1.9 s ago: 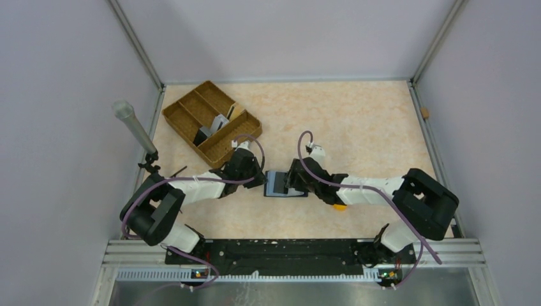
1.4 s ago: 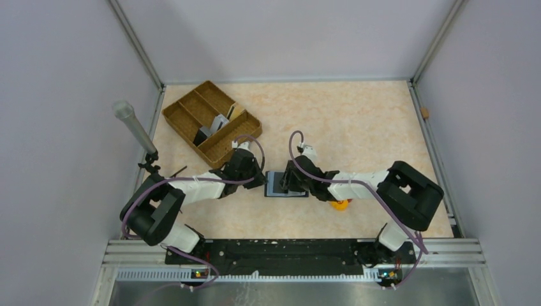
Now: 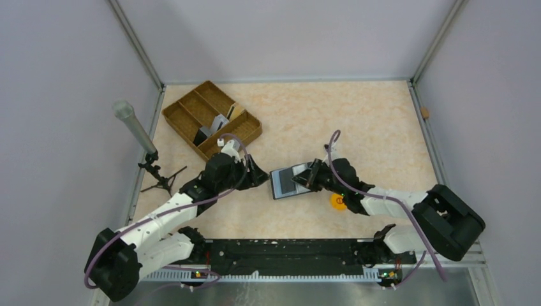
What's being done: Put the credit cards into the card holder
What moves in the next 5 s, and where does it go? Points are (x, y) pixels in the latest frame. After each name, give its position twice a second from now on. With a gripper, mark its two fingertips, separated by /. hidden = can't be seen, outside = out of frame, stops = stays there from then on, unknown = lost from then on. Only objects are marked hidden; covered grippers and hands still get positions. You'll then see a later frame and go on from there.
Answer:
dark blue card holder: (293, 181) (289, 174) (287, 170) (286, 175) (282, 180) (278, 186) (276, 188) (276, 187) (270, 186) stops
robot's left gripper: (257, 179)/(269, 176) (264, 175)/(273, 173) (270, 174)/(272, 174) (271, 176)/(271, 176) (266, 182)/(266, 182) (264, 187)/(264, 187) (263, 187)/(263, 187) (263, 187)/(263, 187) (256, 185)/(256, 185) (254, 181)/(254, 181) (257, 181)/(257, 181)
robot's right gripper: (292, 177)/(292, 177) (291, 168)/(291, 168) (290, 168)/(290, 168) (287, 174)/(287, 174) (284, 183)/(286, 184) (280, 187)/(285, 188) (273, 188)/(278, 189) (270, 189)/(274, 190) (270, 185)/(278, 186) (280, 184)/(291, 184) (276, 184)/(286, 184)

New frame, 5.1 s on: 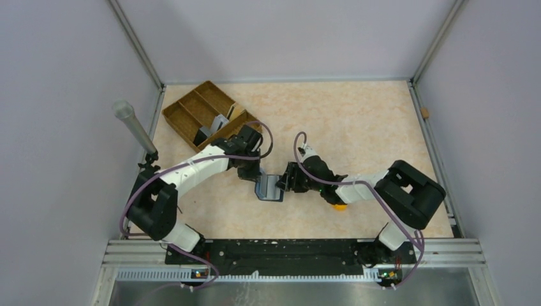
robot's left gripper: (259, 180)/(259, 180) (267, 181)/(267, 181) (260, 179)/(260, 179) (251, 181)/(251, 181) (253, 184)/(253, 184) (247, 187)/(255, 187) (245, 175)/(259, 174) (237, 161)/(253, 159) (224, 122)/(241, 118) (212, 116)/(229, 109) (213, 120)/(230, 113)
robot's right gripper: (276, 184)/(285, 184) (277, 183)/(282, 184) (286, 181)/(294, 182) (278, 178)/(287, 178) (263, 181)/(267, 180) (274, 186)/(279, 185) (271, 183)/(278, 182) (272, 178)/(280, 177) (292, 164)/(302, 164) (297, 169)/(307, 168) (297, 169)/(307, 168)

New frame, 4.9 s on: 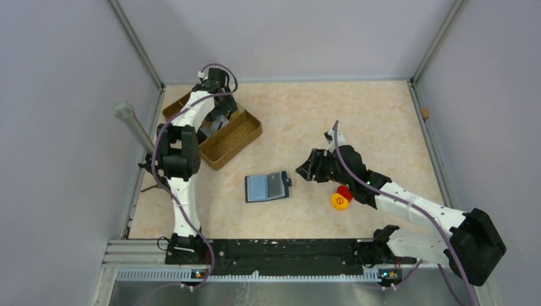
robot's left gripper: (213, 120)/(230, 113) (215, 122)/(231, 116) (217, 123)/(232, 117) (223, 116)/(232, 112) (224, 116)/(231, 114) (222, 118)/(225, 118) (221, 119)/(224, 118) (219, 120)/(222, 119) (217, 122)/(223, 120) (214, 123)/(223, 120) (211, 124)/(223, 120)

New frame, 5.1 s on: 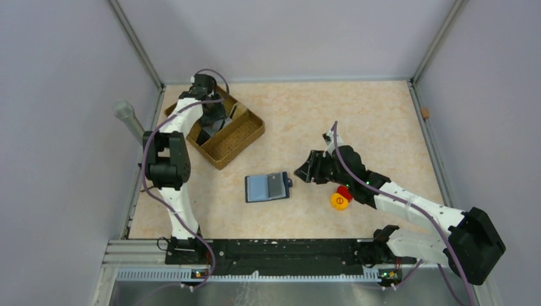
robot's left gripper: (210, 124)/(223, 120) (209, 124)/(223, 119) (209, 124)/(221, 119) (209, 125)/(222, 120) (209, 125)/(222, 120) (208, 125)/(221, 120) (209, 124)/(222, 119) (210, 108)/(219, 104) (210, 115)/(217, 112) stops

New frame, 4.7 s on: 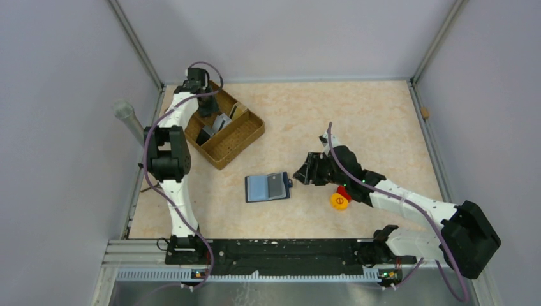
brown wicker divided tray: (215, 125) (215, 125) (215, 125) (215, 125) (215, 125) (215, 125) (236, 123) (261, 121) (287, 119) stops
silver card with black stripe: (221, 123) (221, 123) (221, 123) (221, 123) (221, 123) (221, 123) (241, 123) (264, 122) (290, 122) stops
robot's left gripper: (210, 115)/(216, 112) (211, 117)/(217, 114) (210, 123)/(215, 120) (209, 121)/(219, 116) (204, 121)/(221, 113) (204, 121)/(221, 113) (207, 122)/(223, 114) (210, 122)/(226, 114) (228, 127)/(244, 120) (250, 142)/(262, 137) (256, 146)/(264, 143)
robot's right gripper: (294, 174)/(304, 174) (294, 174)/(304, 174) (294, 174)/(304, 174) (291, 174)/(304, 172) (268, 138)/(283, 135) (255, 128)/(265, 126) (270, 128)/(272, 127) (304, 133)/(306, 133) (329, 135)/(345, 138) (301, 116)/(314, 116) (287, 121)/(300, 120)

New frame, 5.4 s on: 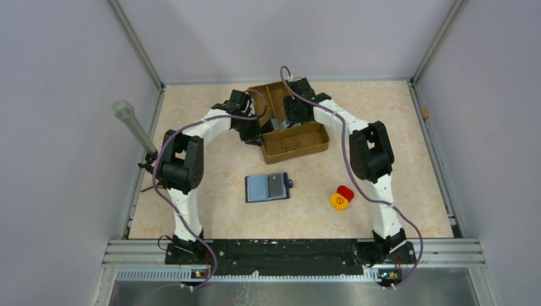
robot's left gripper: (261, 144)/(264, 143) (261, 143)/(263, 143) (261, 143)/(263, 143) (261, 143)/(263, 143) (261, 143)/(263, 143) (261, 143)/(263, 143) (261, 143)/(263, 143) (261, 143)/(263, 143) (261, 143)/(263, 143) (252, 146)/(267, 142) (240, 139)/(254, 136)
robot's right gripper: (290, 122)/(303, 120) (292, 121)/(305, 119) (295, 117)/(303, 116) (298, 114)/(301, 113) (290, 120)/(305, 117) (290, 123)/(304, 121) (292, 120)/(304, 118) (296, 117)/(301, 116) (295, 112)/(295, 112) (292, 103)/(292, 103) (299, 142)/(299, 142)

